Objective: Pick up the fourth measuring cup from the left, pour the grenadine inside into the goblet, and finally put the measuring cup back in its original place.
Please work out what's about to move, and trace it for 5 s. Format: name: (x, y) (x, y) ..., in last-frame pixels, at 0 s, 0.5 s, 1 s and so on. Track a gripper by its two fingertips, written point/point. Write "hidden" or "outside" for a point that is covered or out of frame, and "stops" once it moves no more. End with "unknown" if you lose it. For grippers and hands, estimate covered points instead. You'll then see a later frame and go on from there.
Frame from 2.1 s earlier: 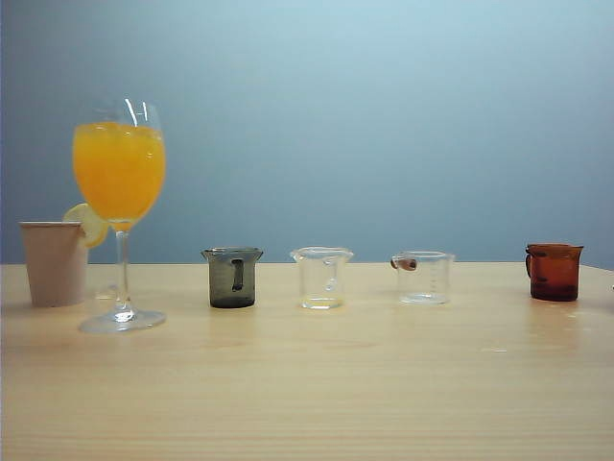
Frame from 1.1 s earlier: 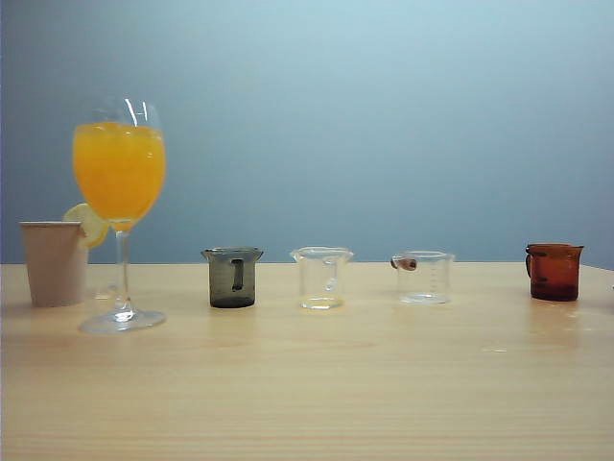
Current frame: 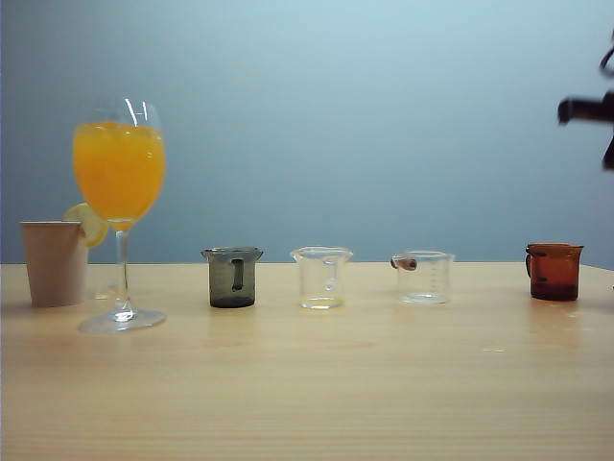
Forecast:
amber glass measuring cup: (554, 272) (554, 272) (554, 272) (554, 272) (554, 272) (554, 272) (551, 252) (479, 165) (340, 76) (239, 61) (189, 79)
robot's left gripper: outside outside (198, 14)/(198, 14) (188, 30)/(188, 30) (183, 40)/(183, 40) (183, 42)/(183, 42) (177, 45)/(177, 45) outside outside stops
robot's right gripper: (605, 165)/(607, 166) (583, 247)/(585, 247) (536, 254)/(609, 252) (517, 263)/(589, 262) (515, 272)/(585, 270) (514, 278)/(583, 277) (528, 270)/(566, 269) (458, 174)/(494, 175) (294, 46)/(328, 56) (198, 50)/(233, 63) (141, 72)/(178, 81)

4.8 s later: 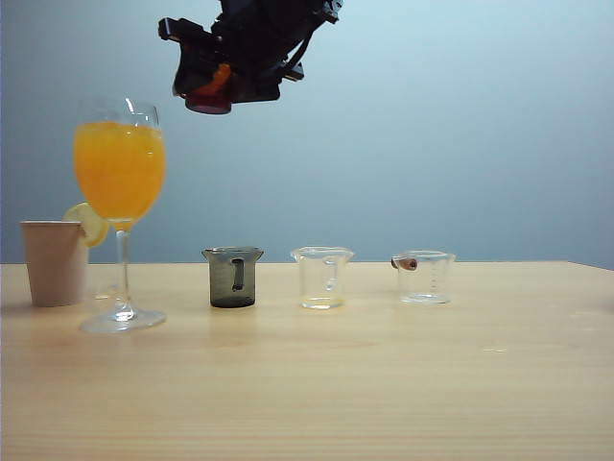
amber glass measuring cup: (208, 85) (167, 71) (160, 73) (159, 75) (149, 64) (144, 59) (143, 56) (137, 50) stops
robot's right gripper: (175, 84)/(210, 93) (135, 73)/(171, 77) (137, 73)/(168, 66) (133, 85)/(162, 73) (124, 73)/(151, 56) (124, 74)/(149, 54) (124, 75)/(146, 52) (120, 74)/(139, 47) (122, 75)/(137, 45) (127, 78)/(139, 45) (132, 80)/(140, 45)

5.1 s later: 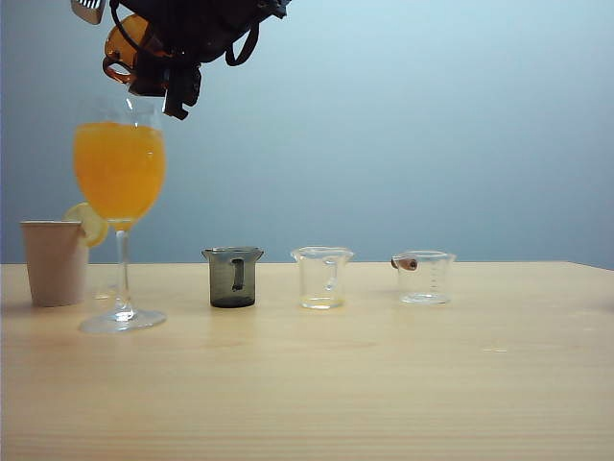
amber glass measuring cup: (140, 48) (135, 42) (131, 38) (127, 34) (119, 32) (120, 29) (124, 26) (124, 22) stops
robot's right gripper: (132, 80)/(140, 45) (128, 74)/(132, 36) (126, 69)/(130, 30) (121, 68)/(124, 28) (114, 65)/(116, 25) (116, 63)/(117, 22) (123, 58)/(122, 16) (123, 56)/(120, 13) (124, 52)/(119, 8) (125, 51)/(117, 6) (118, 40)/outside

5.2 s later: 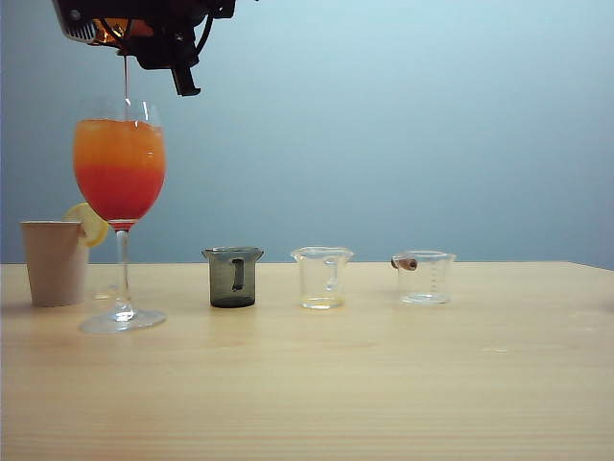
amber glass measuring cup: (123, 17) (121, 17) (122, 18) (124, 18) (121, 19) (120, 22) (136, 19) (174, 15) (207, 25) (248, 9) (344, 34)
robot's right gripper: (118, 40)/outside (114, 38)/outside (112, 37)/outside (113, 39)/outside (111, 39)/outside (111, 48)/(101, 2) (125, 49)/(133, 11) (155, 26)/(184, 14) (178, 19)/(206, 32) (217, 2)/(244, 18) (307, 26)/(335, 37)

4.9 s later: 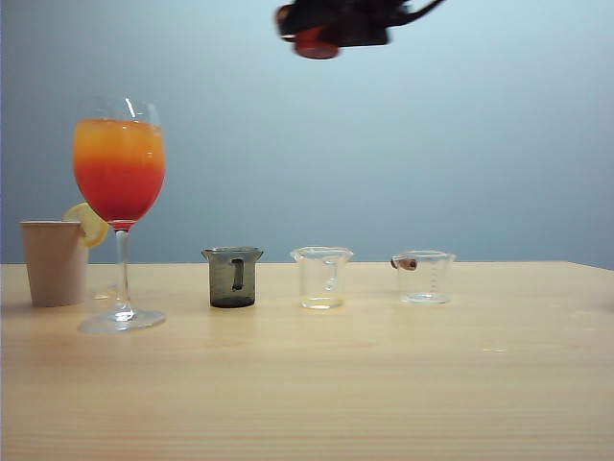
amber glass measuring cup: (315, 27) (451, 58) (542, 139) (534, 218) (511, 246) (510, 274) (500, 274) (508, 276) (507, 276) (507, 277) (513, 281)
robot's right gripper: (280, 25)/(307, 38) (412, 52)/(449, 57) (510, 139)/(555, 139) (504, 219)/(545, 220) (480, 254)/(517, 255) (482, 277)/(519, 278) (465, 274)/(533, 277) (473, 282)/(544, 285) (474, 274)/(545, 280) (468, 282)/(516, 289) (475, 288)/(543, 296)

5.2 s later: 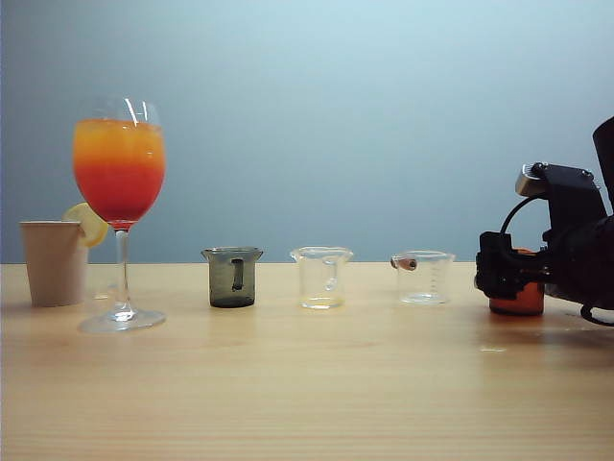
robot's right gripper: (476, 282)/(546, 289) (485, 269)/(559, 278) (497, 233)/(567, 247) (574, 95)/(576, 96) outside outside outside outside outside stops

